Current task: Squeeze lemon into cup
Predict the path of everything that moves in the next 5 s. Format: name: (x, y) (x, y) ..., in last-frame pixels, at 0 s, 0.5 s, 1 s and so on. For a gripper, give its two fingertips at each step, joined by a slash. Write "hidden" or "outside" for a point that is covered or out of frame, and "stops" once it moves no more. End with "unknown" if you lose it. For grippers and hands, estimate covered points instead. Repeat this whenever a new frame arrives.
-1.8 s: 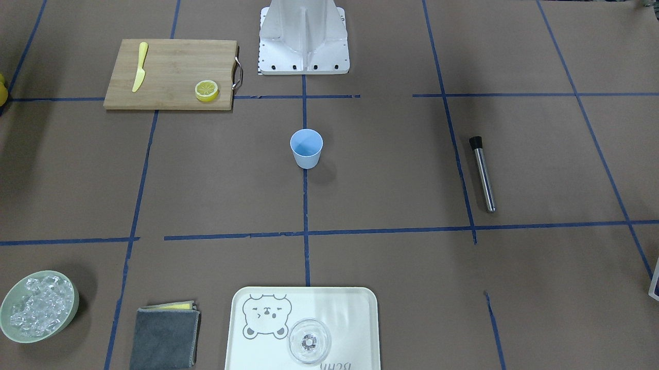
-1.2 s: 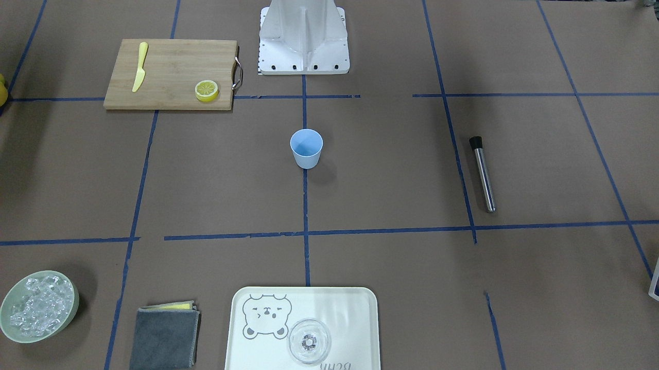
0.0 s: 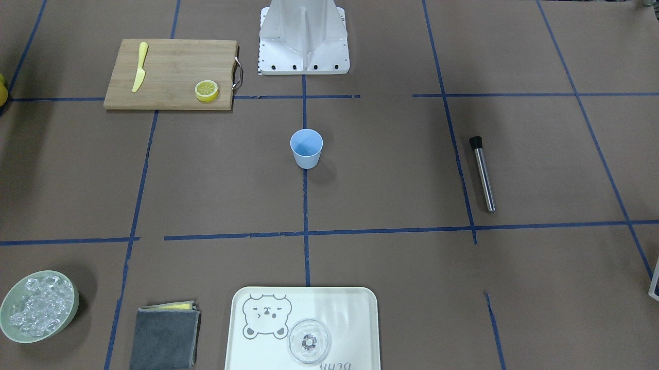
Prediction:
robot's left gripper: outside outside outside/(644, 143) (645, 169)/(601, 155) (634, 169)/(591, 157) outside/(654, 145) outside outside outside outside outside
robot's right gripper: outside outside outside (12, 143)/outside (85, 112)/(45, 125) (117, 105)/(79, 117) (143, 94)/(106, 104) (178, 83)/(141, 89) (210, 77)/(175, 80) (216, 84)/(182, 86) (224, 89)/(191, 90)

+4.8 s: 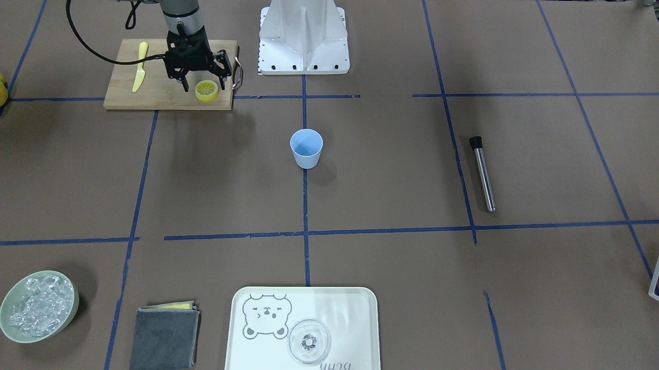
lemon slice: (207, 89) (207, 89) (207, 89) (207, 89) (207, 89) (207, 88) (207, 86) (209, 84) (212, 80) (215, 77) (237, 82)
robot's right gripper: (221, 88)/(188, 90) (223, 89)/(191, 91) (221, 92)/(191, 93) (220, 93)/(192, 93) (219, 92)/(193, 93) (219, 92)/(195, 93) (218, 91)/(197, 92) (220, 86)/(200, 88) (220, 81)/(203, 82) (224, 82)/(208, 82) (248, 79)/(231, 79)

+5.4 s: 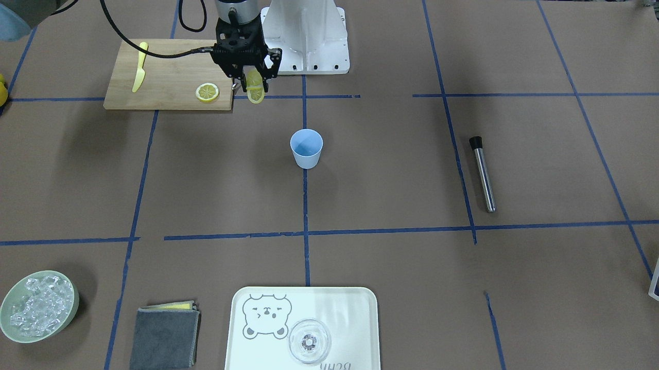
lemon slice: (254, 86) (276, 106) (298, 126) (306, 138) (306, 145) stops
robot's left gripper: outside outside outside outside outside outside outside outside outside outside (608, 175)/(577, 172)
robot's right gripper: (265, 90)/(247, 90) (291, 111)/(273, 110) (314, 134)/(295, 133) (314, 138)/(294, 136) (318, 134)/(292, 132) (320, 131)/(292, 130) (287, 141)/(247, 142) (178, 171)/(131, 181) (16, 172)/outside outside outside

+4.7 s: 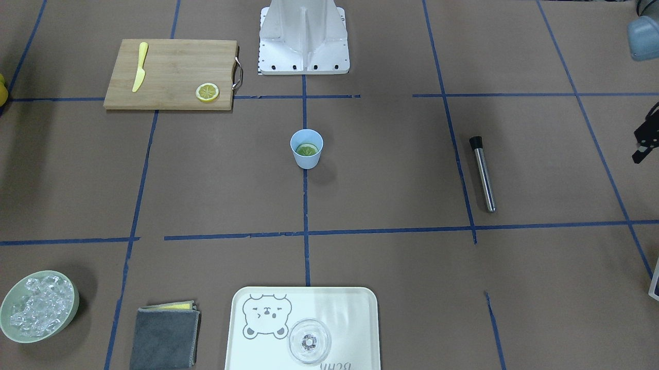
steel muddler with black tip: (483, 174) (483, 174) (483, 174) (483, 174) (483, 174) (482, 174) (480, 177) (476, 184) (442, 170) (395, 146) (350, 123)
robot's left gripper: outside/(636, 162) (575, 177)/(550, 176) (514, 186)/(492, 186) (501, 195)/(480, 195) (496, 197)/(480, 196) (489, 194)/(475, 193) (485, 192)/(474, 191) (485, 199)/(474, 195) (452, 200)/(439, 192) (419, 164)/(407, 152) (345, 126)/(336, 115)

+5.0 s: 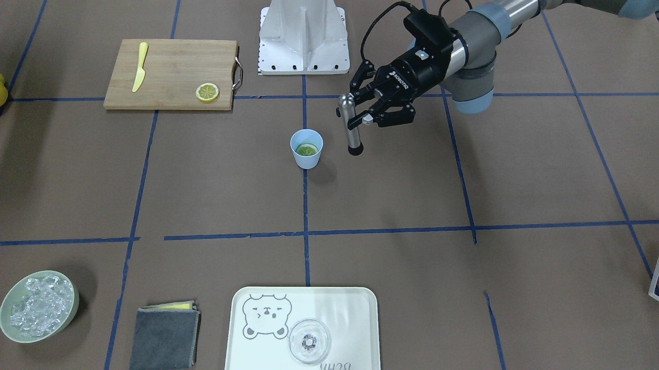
steel muddler with black tip: (351, 124) (330, 108) (311, 100) (307, 109) (306, 117) (306, 122) (305, 119) (304, 117) (302, 118) (301, 119) (354, 137)
robot's left gripper: (349, 128)/(339, 117) (320, 106)/(314, 96) (303, 93)/(299, 83) (299, 106)/(295, 96) (297, 112)/(292, 103) (300, 121)/(295, 112) (299, 122)/(294, 113) (296, 113)/(291, 103) (294, 110)/(288, 99) (289, 123)/(282, 111) (351, 156)/(341, 145)

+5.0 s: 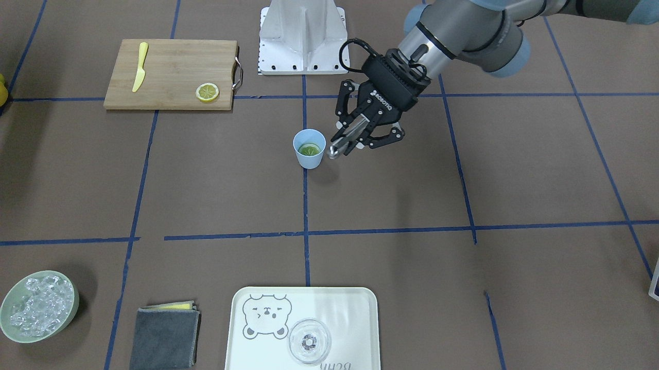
steel muddler with black tip: (350, 136) (404, 150) (459, 164) (508, 177) (501, 182) (496, 183) (493, 182) stops
robot's left gripper: (343, 154)/(333, 144) (430, 171)/(418, 166) (491, 189)/(479, 189) (519, 199)/(507, 200) (513, 204)/(501, 205) (500, 203)/(489, 203) (495, 200)/(484, 200) (498, 199)/(483, 199) (510, 195)/(473, 195) (587, 194)/(546, 193) outside

